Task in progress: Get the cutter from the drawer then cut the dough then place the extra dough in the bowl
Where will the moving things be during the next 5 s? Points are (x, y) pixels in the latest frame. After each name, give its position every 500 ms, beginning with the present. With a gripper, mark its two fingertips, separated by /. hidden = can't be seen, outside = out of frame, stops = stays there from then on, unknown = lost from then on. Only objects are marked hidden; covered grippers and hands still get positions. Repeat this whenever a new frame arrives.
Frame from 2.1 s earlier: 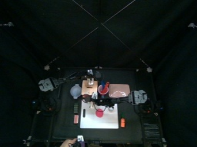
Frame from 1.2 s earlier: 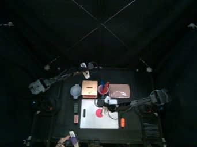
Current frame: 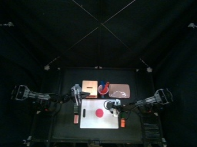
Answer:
small round dough cutter: (111, 109) (111, 108) (110, 108) (104, 110) (100, 112) stops
left gripper: (90, 93)/(90, 94) (88, 98)/(88, 99) (88, 99)/(88, 100) (87, 99)/(87, 100) (86, 99)/(86, 100) (86, 99)/(86, 100) (86, 99)/(86, 100) (86, 99)/(86, 100) (86, 99)/(86, 100) (87, 101)/(87, 104) (94, 104)/(95, 111)
right gripper: (111, 105)/(110, 112) (111, 106)/(110, 110) (110, 106)/(110, 109) (104, 109)/(104, 111) (100, 111)/(100, 113) (100, 111)/(99, 114) (100, 111)/(99, 114) (100, 111)/(99, 114) (99, 108)/(99, 117) (99, 107)/(99, 116) (102, 108)/(101, 117)

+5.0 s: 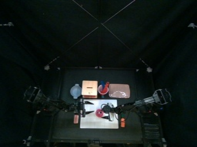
left gripper: (94, 104)/(95, 111) (98, 105)/(97, 113) (98, 106)/(97, 113) (98, 106)/(97, 114) (98, 107)/(97, 114) (98, 108)/(97, 115) (98, 109)/(98, 115) (98, 110)/(98, 116) (98, 111)/(98, 115) (98, 112)/(98, 115) (98, 112)/(98, 114)
right gripper: (102, 108)/(101, 117) (103, 107)/(104, 114) (103, 108)/(104, 114) (102, 108)/(103, 115) (101, 108)/(102, 115) (101, 109)/(101, 116) (101, 109)/(101, 116) (101, 110)/(101, 116) (101, 111)/(101, 115) stops

